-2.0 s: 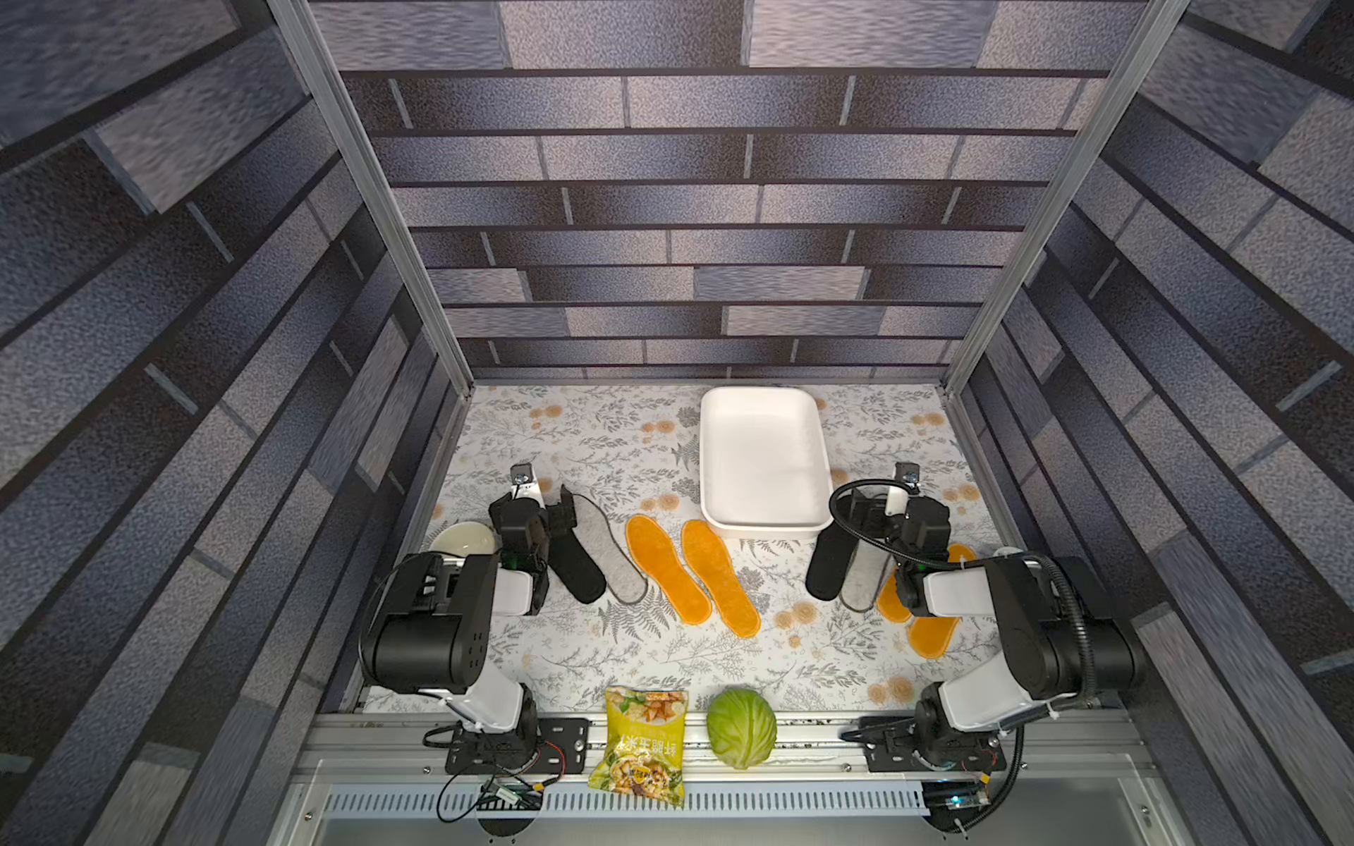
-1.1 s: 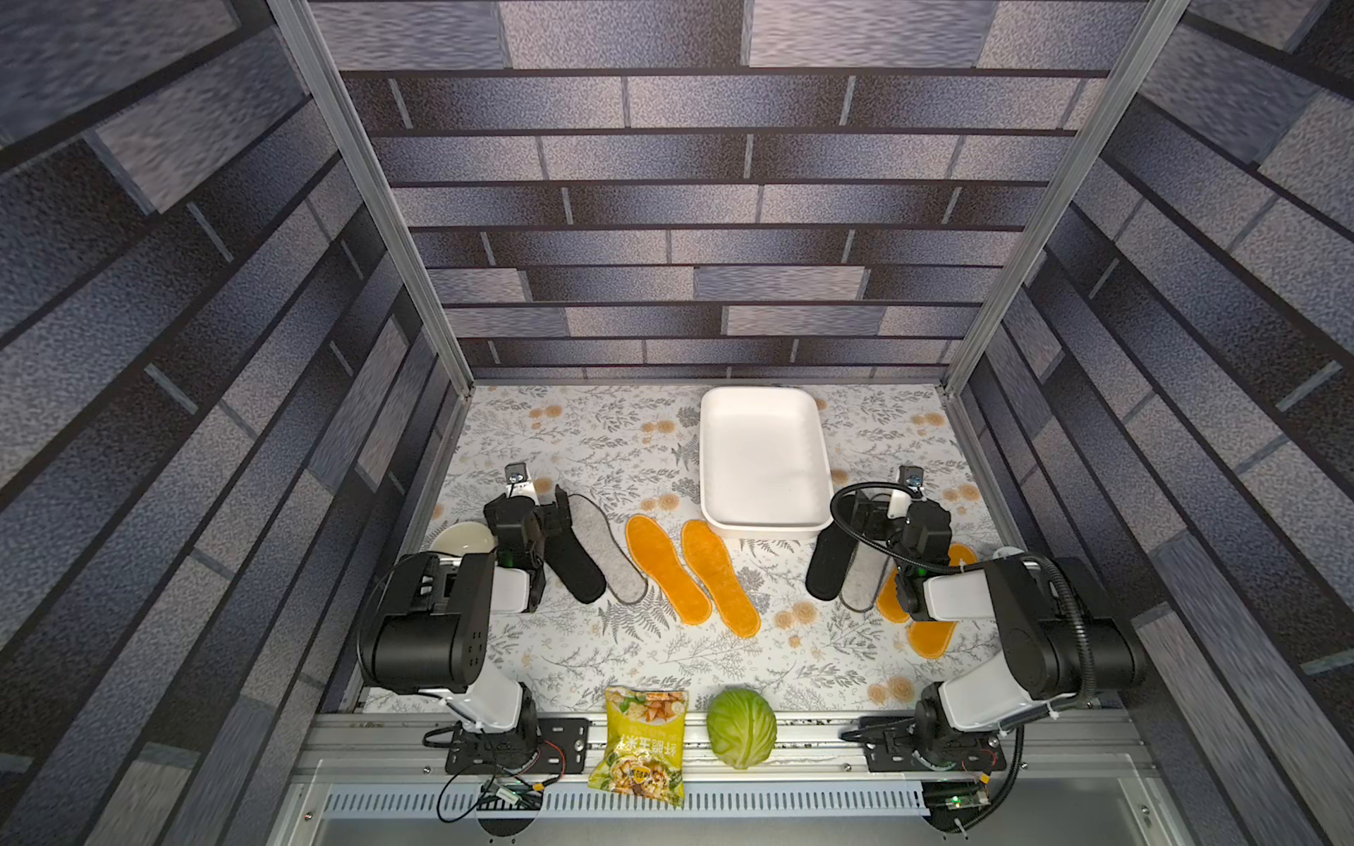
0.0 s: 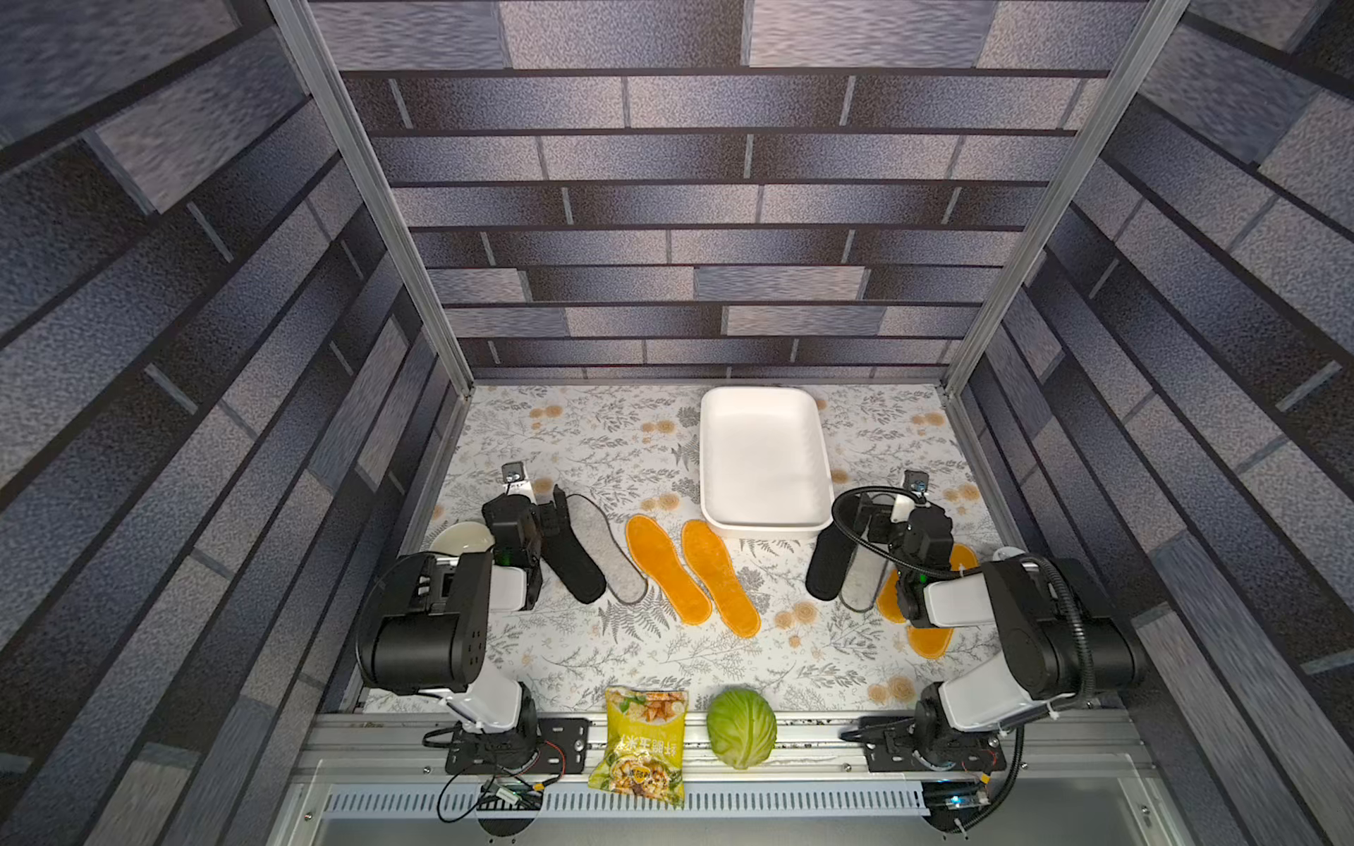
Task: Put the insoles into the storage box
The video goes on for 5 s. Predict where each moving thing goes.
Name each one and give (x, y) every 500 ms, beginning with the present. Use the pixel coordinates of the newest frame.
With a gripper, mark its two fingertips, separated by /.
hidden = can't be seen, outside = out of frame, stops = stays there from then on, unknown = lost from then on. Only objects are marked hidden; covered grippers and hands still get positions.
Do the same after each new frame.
robot's left gripper: (505, 496)/(555, 488) (486, 457)/(537, 440) (529, 537)/(576, 509) (540, 594)/(576, 552) (553, 592)/(578, 560) (554, 589)/(582, 556) (559, 580)/(589, 547) stops
robot's right gripper: (864, 492)/(915, 497) (868, 434)/(921, 438) (827, 451)/(872, 454) (782, 471)/(827, 469) (760, 481)/(805, 476) (760, 480)/(806, 475) (759, 481)/(805, 476) (755, 484)/(799, 479) (746, 488)/(789, 482) (742, 490)/(785, 485) (751, 503)/(793, 493)

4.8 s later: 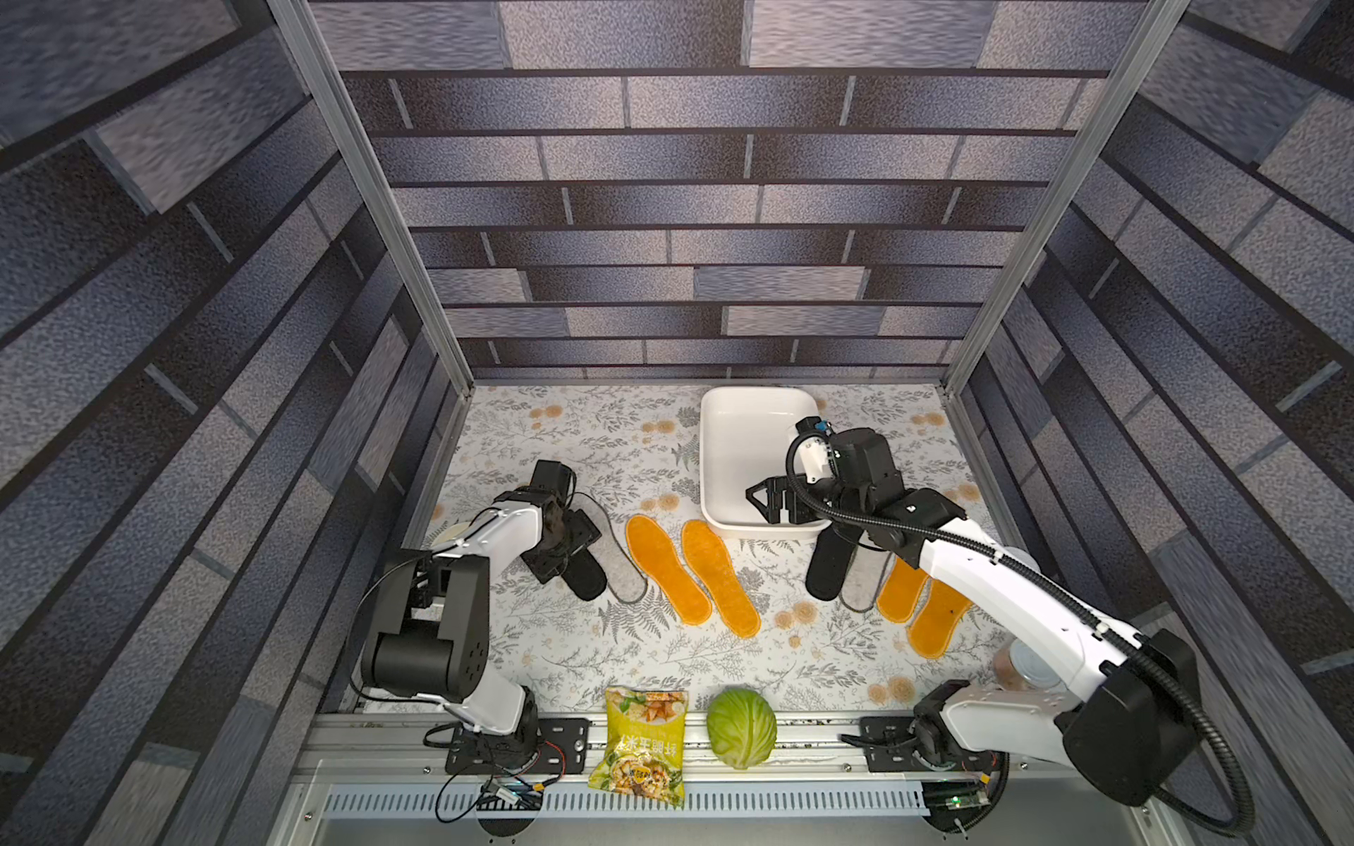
black insole: (567, 550) (565, 554) (563, 558) (561, 555) (561, 550) (583, 500) (646, 467) (671, 466) (681, 472) stops
robot's left gripper: (555, 572)/(590, 542) (560, 574)/(587, 553) (556, 579)/(578, 560) (549, 582)/(571, 561) (556, 573)/(575, 555) (578, 521)/(597, 504) (642, 476)/(663, 463) (668, 481)/(690, 470) (675, 486)/(698, 476) (676, 486)/(699, 476) (660, 484)/(707, 463)
robot's right gripper: (746, 494)/(788, 488) (754, 505)/(795, 492) (751, 508)/(793, 496) (748, 508)/(790, 499) (737, 513)/(776, 506) (721, 507)/(753, 501) (691, 511)/(717, 506) (692, 507)/(712, 503) (694, 499)/(705, 496) stops

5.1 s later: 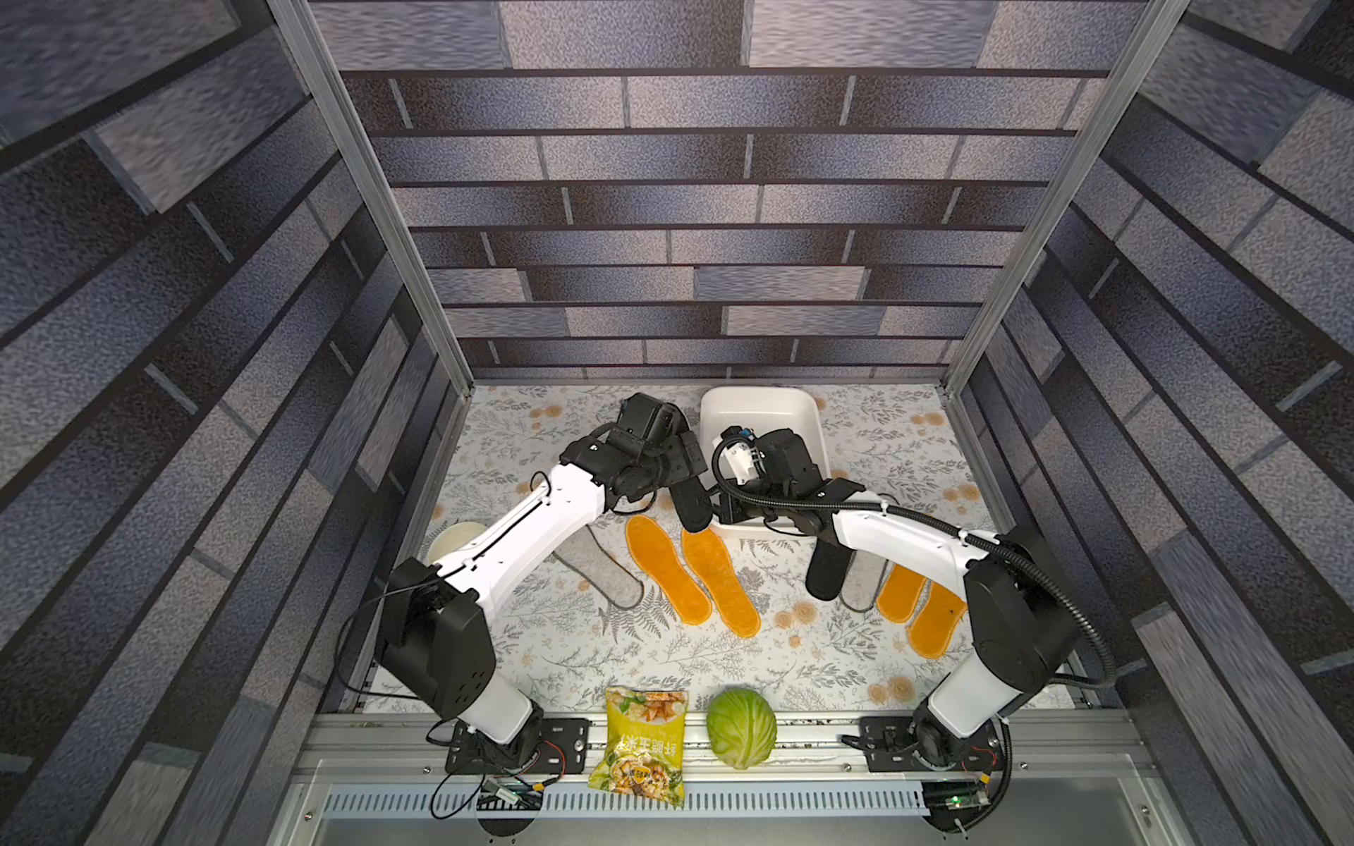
black insole: (681, 470) (700, 450) (726, 421) (724, 438) (730, 453) stops
robot's left gripper: (652, 477)/(699, 456) (569, 489)/(611, 455) (571, 498)/(609, 462) (577, 499)/(613, 463) (581, 494)/(617, 458) stops
robot's right gripper: (697, 503)/(697, 502) (714, 485)/(714, 485) (733, 453)/(734, 454) (731, 466)/(732, 467) (736, 479)/(737, 480) (735, 482)/(736, 482) (733, 484)/(733, 484) (731, 483)/(731, 483) (729, 484)/(737, 490) (727, 475)/(746, 486) (750, 436)/(775, 448)

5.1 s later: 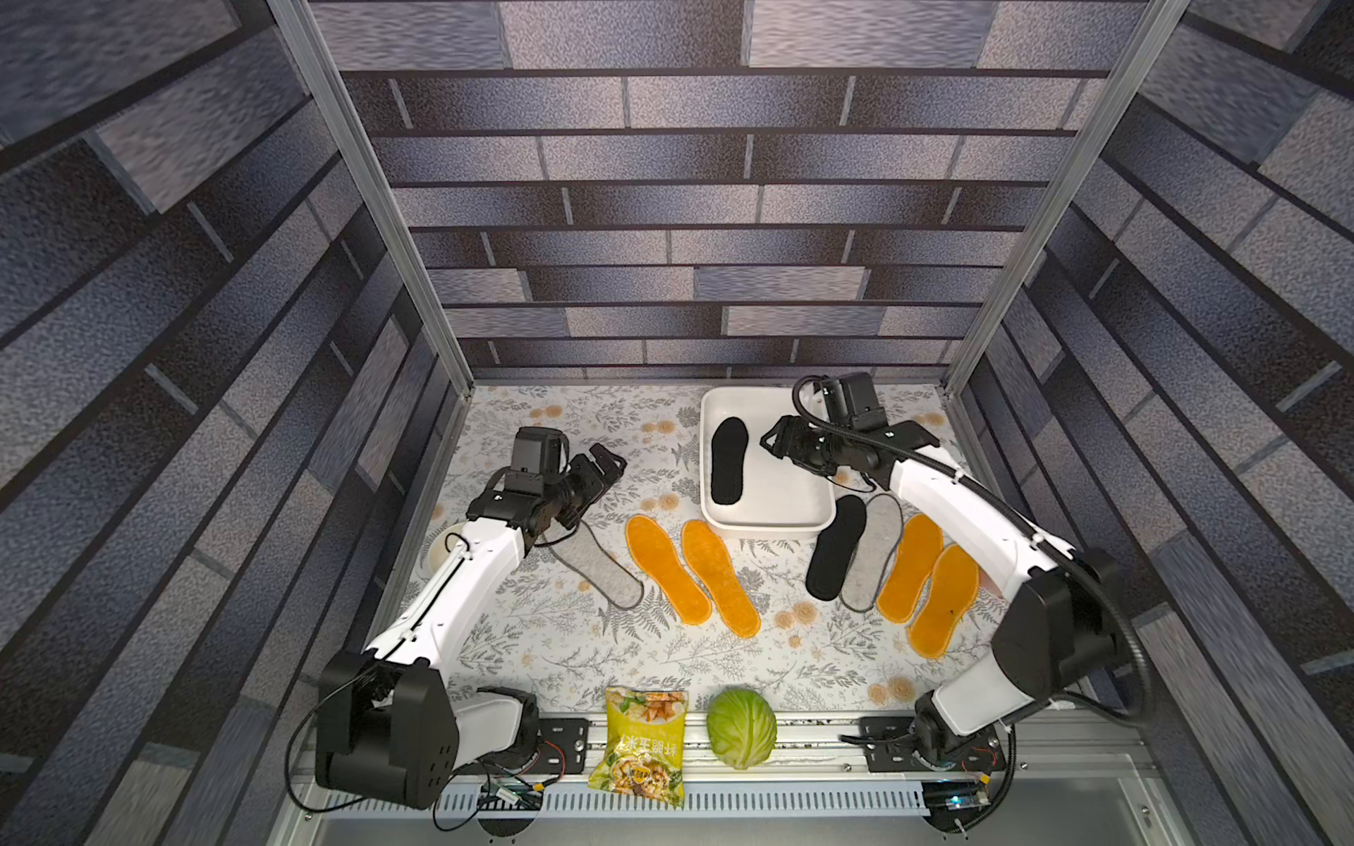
black insole: (836, 546) (836, 546) (836, 546) (836, 546) (836, 546) (836, 546) (835, 545) (834, 544) (838, 537) (848, 531) (845, 506)
robot's right gripper: (763, 441)/(790, 453) (826, 533)/(858, 550) (835, 580)/(861, 595) (832, 571)/(848, 582) (834, 567)/(850, 577) (832, 560)/(848, 568) (831, 556)/(846, 565) (836, 559)/(840, 562) (844, 554)/(844, 554) (857, 549)/(857, 550) (863, 550)/(864, 550)

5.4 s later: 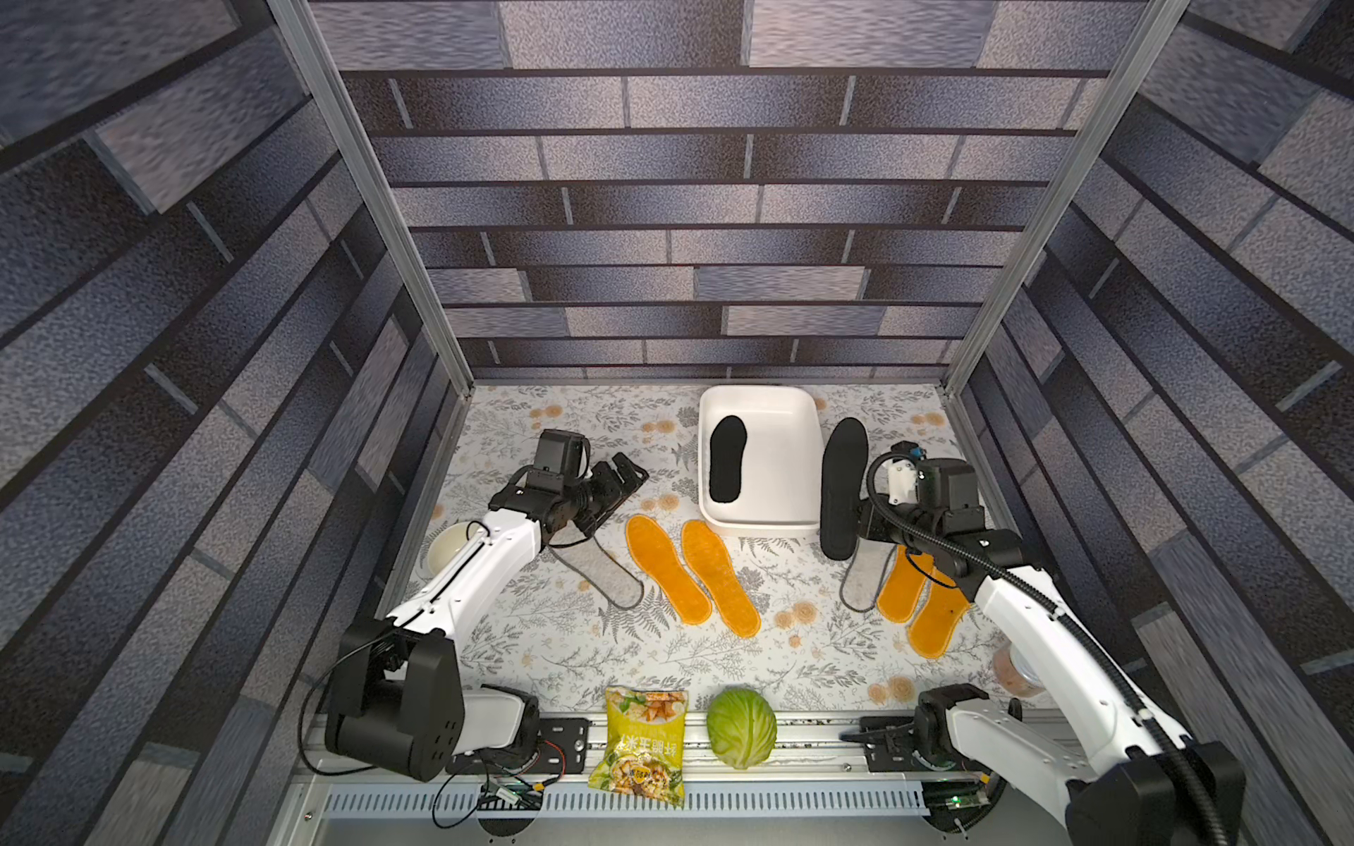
black insole: (842, 486) (813, 447) (784, 450) (774, 452) (772, 455) (772, 461) stops
robot's right gripper: (854, 506)/(854, 506) (827, 443)/(827, 443) (796, 464)/(796, 464) (786, 463)/(787, 463) (779, 474)/(780, 474) (783, 469)/(784, 469) (788, 473)/(788, 473) (788, 475)/(788, 475) (788, 475)/(788, 475) (783, 474)/(794, 478) (778, 467)/(799, 473)

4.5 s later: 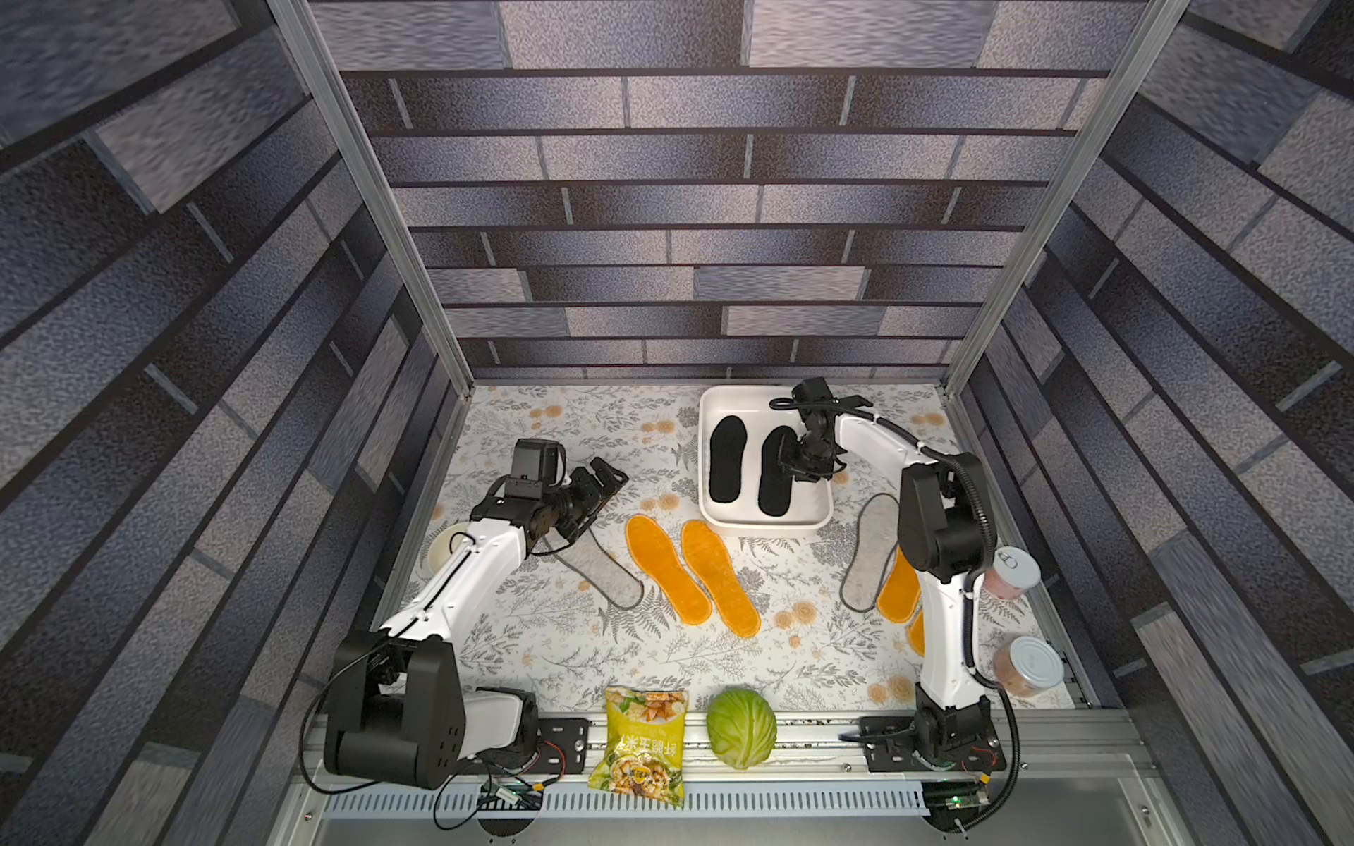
robot's right gripper: (783, 474)/(794, 478) (778, 467)/(799, 473) (774, 464)/(798, 471) (770, 462)/(795, 470) (763, 462)/(794, 467) (738, 457)/(766, 464) (717, 476)/(744, 484) (722, 486)/(750, 494) (729, 488)/(758, 496) (734, 486)/(762, 493) (723, 459)/(751, 465)

